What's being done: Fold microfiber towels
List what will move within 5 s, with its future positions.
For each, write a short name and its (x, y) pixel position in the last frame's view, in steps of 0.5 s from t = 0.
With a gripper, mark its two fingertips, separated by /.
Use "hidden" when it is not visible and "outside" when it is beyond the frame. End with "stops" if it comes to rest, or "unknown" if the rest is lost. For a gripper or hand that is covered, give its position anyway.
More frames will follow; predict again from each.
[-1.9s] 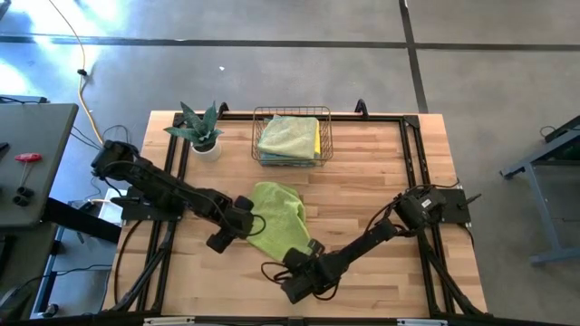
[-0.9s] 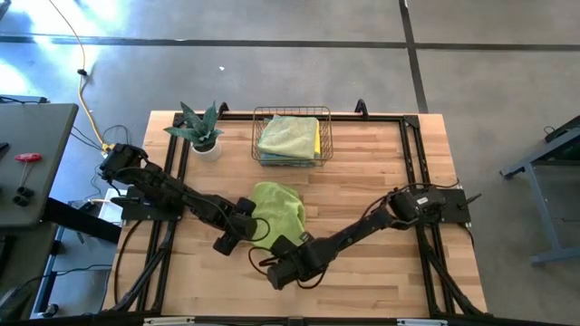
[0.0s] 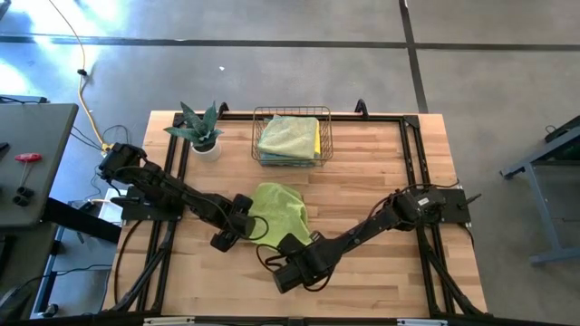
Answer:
lime green microfiber towel: (279, 220) (278, 219) (277, 217) (279, 217) (284, 223) (287, 233) (291, 230) (295, 222) (292, 213) (288, 196) (290, 185)
robot's left gripper: (241, 220)/(235, 231) (241, 222)/(238, 228) (236, 222)/(236, 222) (251, 211)/(251, 211) (257, 219)/(257, 219) (266, 219)/(266, 219) (260, 237)/(260, 237) (257, 239)/(257, 239) (253, 227)/(253, 227) (252, 187)/(252, 187) (251, 182)/(251, 182)
robot's right gripper: (294, 256)/(294, 256) (293, 250)/(293, 250) (301, 243)/(301, 243) (316, 222)/(316, 222) (327, 209)/(327, 209) (329, 206)/(329, 206) (328, 222)/(328, 222) (324, 220)/(324, 220) (325, 209)/(325, 209) (326, 177)/(326, 177) (331, 175)/(331, 175)

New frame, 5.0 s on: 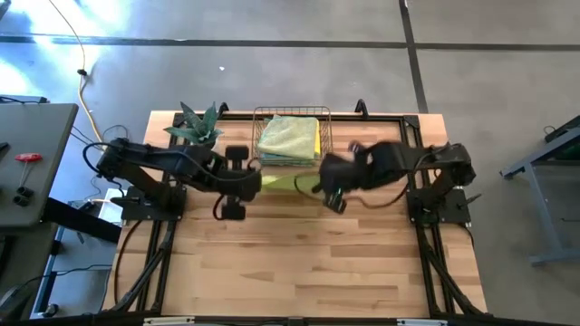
lime green microfiber towel: (290, 185) (290, 230) (291, 233) (291, 235) (292, 238) (292, 236) (292, 235) (293, 234) (294, 234) (295, 234) (300, 234)
robot's left gripper: (251, 182)/(251, 182) (250, 251)/(250, 251) (250, 274)/(250, 274) (256, 238)/(256, 238) (265, 217)/(265, 217) (262, 214)/(262, 214) (263, 203)/(262, 208) (258, 223)/(257, 229) (264, 227)/(264, 234) (266, 228)/(267, 235) (267, 231)/(267, 238)
robot's right gripper: (331, 175)/(331, 175) (332, 249)/(332, 249) (331, 270)/(331, 270) (329, 240)/(329, 240) (328, 223)/(328, 223) (329, 221)/(329, 221) (333, 223)/(338, 216) (342, 239)/(349, 232) (327, 255)/(335, 254) (325, 260)/(334, 262) (326, 249)/(332, 251)

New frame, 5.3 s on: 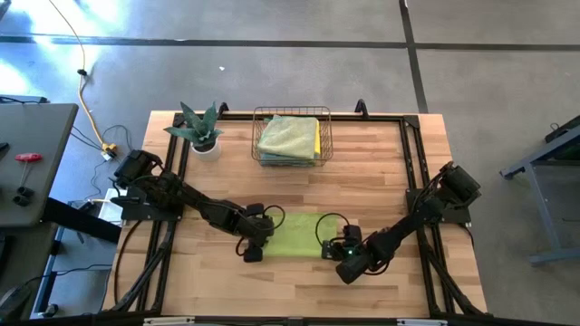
lime green microfiber towel: (304, 235) (309, 237) (305, 237) (291, 239) (276, 239) (267, 239) (261, 241) (258, 243) (258, 243) (266, 240) (289, 231)
robot's left gripper: (267, 235)/(267, 242) (272, 236)/(272, 242) (269, 230)/(269, 237) (267, 230)/(267, 236) (265, 235)/(265, 242) (260, 244)/(258, 251) (257, 245)/(256, 251) (257, 244)/(256, 251) (257, 246)/(255, 252) (251, 252)/(250, 259) (251, 249)/(250, 257)
robot's right gripper: (332, 250)/(333, 250) (345, 245)/(345, 245) (333, 241)/(333, 241) (307, 239)/(307, 239) (291, 242)/(291, 242) (267, 241)/(267, 241) (253, 250)/(253, 250) (247, 252)/(248, 251) (246, 255)/(252, 247) (271, 243)/(277, 235) (308, 230)/(312, 221)

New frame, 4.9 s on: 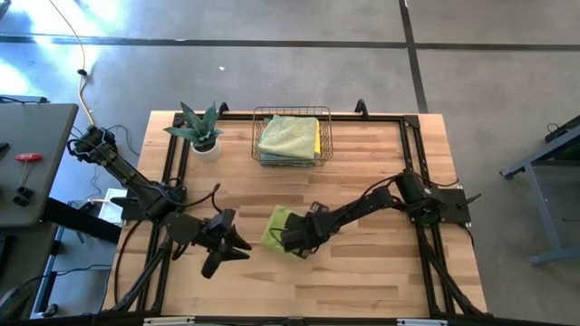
lime green microfiber towel: (287, 232) (294, 230) (294, 230) (294, 230) (297, 229) (299, 229) (298, 229) (299, 227) (295, 216) (284, 193) (285, 142)
robot's left gripper: (251, 251)/(250, 258) (254, 240)/(253, 248) (279, 233)/(279, 240) (289, 231)/(289, 237) (290, 228)/(290, 234) (294, 230)/(294, 236) (294, 230)/(294, 236) (296, 229)/(296, 236) (294, 222)/(294, 228) (269, 192)/(269, 200) (250, 182)/(250, 190)
robot's right gripper: (303, 233)/(307, 224) (317, 225)/(324, 216) (329, 248)/(337, 243) (323, 240)/(331, 240) (318, 225)/(327, 228) (311, 227)/(319, 231) (308, 226)/(316, 229) (313, 222)/(313, 222) (310, 220)/(311, 220) (285, 193)/(285, 193) (281, 125)/(281, 125)

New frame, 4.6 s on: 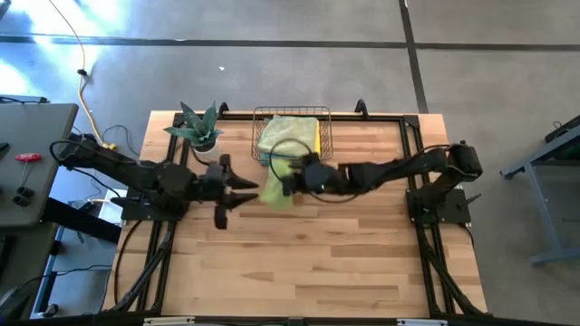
lime green microfiber towel: (281, 183) (286, 132) (289, 103) (290, 114) (287, 125) (287, 131) (291, 133) stops
robot's left gripper: (262, 188)/(262, 196) (250, 182)/(250, 190) (249, 183)/(250, 191) (249, 184)/(249, 192) (249, 184)/(249, 192) (249, 184)/(249, 192) (249, 184)/(249, 192) (248, 184)/(249, 192) (248, 179)/(249, 187) (246, 160)/(249, 166) (246, 159)/(249, 165)
robot's right gripper: (282, 182)/(282, 182) (285, 111)/(285, 111) (290, 98)/(290, 98) (290, 106)/(290, 106) (290, 127)/(290, 127) (287, 125)/(287, 126) (285, 141)/(293, 142) (293, 140)/(298, 132) (299, 141)/(298, 132) (295, 135)/(294, 127) (293, 141)/(294, 141)

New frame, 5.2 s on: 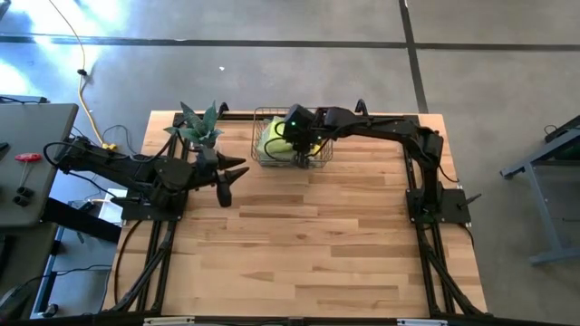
robot's left gripper: (246, 161)/(249, 167) (249, 167)/(251, 174) (251, 164)/(253, 171) (238, 162)/(240, 169) (241, 180)/(240, 188) (242, 189)/(241, 196) (241, 187)/(240, 193) (240, 183)/(240, 188) (241, 186)/(241, 191) (239, 177)/(241, 182) (237, 175)/(239, 180)
robot's right gripper: (293, 147)/(293, 147) (290, 155)/(291, 151) (293, 148)/(296, 138) (312, 149)/(317, 138) (318, 182)/(322, 173) (328, 192)/(332, 185) (334, 197)/(337, 191) (344, 197)/(346, 191) (344, 199)/(347, 192) (347, 202)/(351, 194) (351, 204)/(353, 196)

